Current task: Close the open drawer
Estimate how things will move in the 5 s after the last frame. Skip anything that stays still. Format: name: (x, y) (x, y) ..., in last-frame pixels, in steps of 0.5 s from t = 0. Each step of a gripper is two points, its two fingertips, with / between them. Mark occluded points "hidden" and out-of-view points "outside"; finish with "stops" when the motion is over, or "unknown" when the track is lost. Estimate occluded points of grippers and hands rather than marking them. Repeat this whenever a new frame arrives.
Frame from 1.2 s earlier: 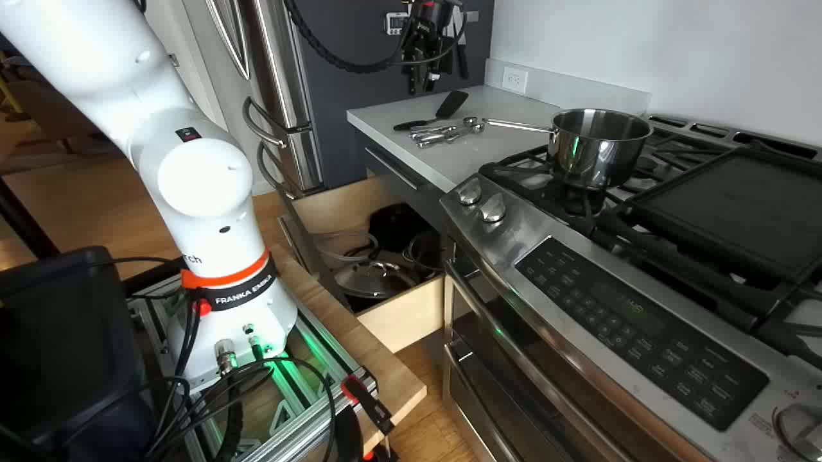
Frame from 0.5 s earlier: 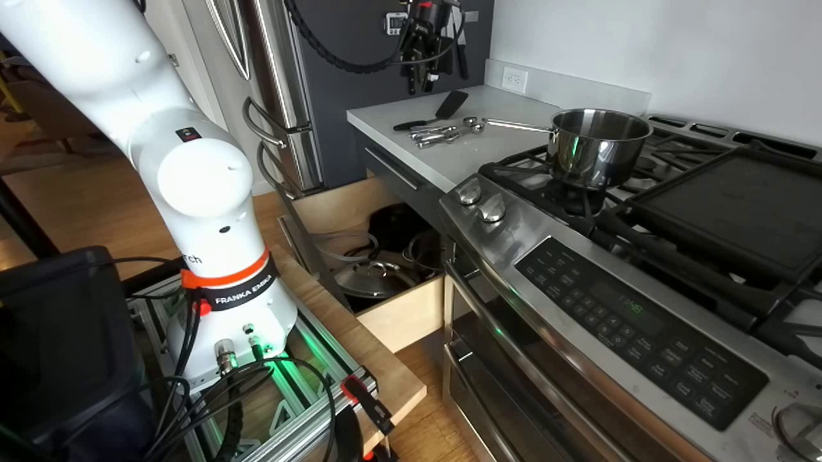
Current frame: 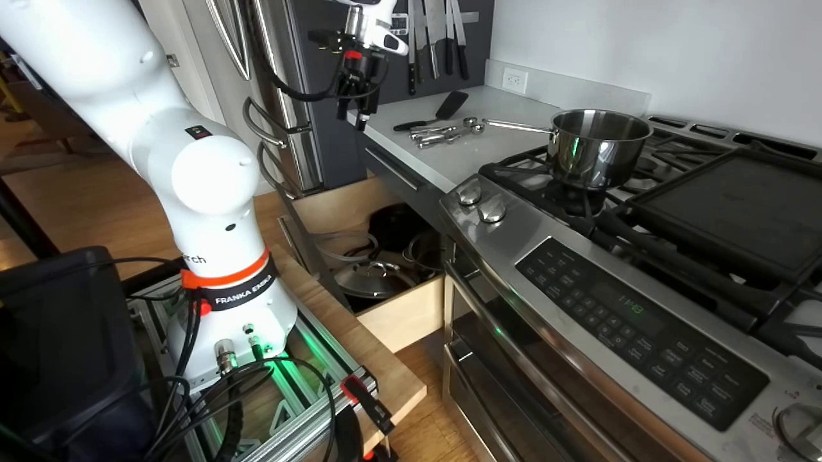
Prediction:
gray-fronted wooden drawer: (370, 262) (370, 262) (370, 262) (370, 262) (370, 262) (370, 262) (373, 261) (377, 259) (382, 257) (395, 250) (412, 241)
gripper: (361, 130)/(343, 121) (316, 165)/(302, 154) (317, 165)/(303, 154) (308, 177)/(296, 166) (295, 203)/(284, 191) (287, 223)/(277, 211) (289, 232)/(280, 219) (296, 237)/(288, 224) (307, 234)/(299, 223) (328, 227)/(319, 215) (356, 217)/(347, 206)

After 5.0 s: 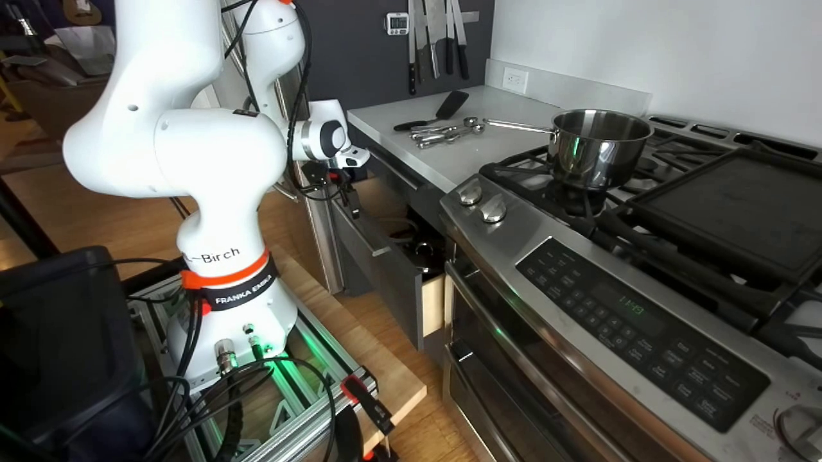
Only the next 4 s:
gray-fronted wooden drawer: (412, 241) (424, 234) (427, 232) stops
gripper: (356, 217)/(347, 206) (375, 213)/(366, 202) (383, 213)/(373, 203) (379, 213)/(369, 203) (383, 216)/(374, 204) (391, 217)/(380, 206) (380, 216)/(368, 205) (356, 202)/(344, 194) (345, 165)/(327, 158)

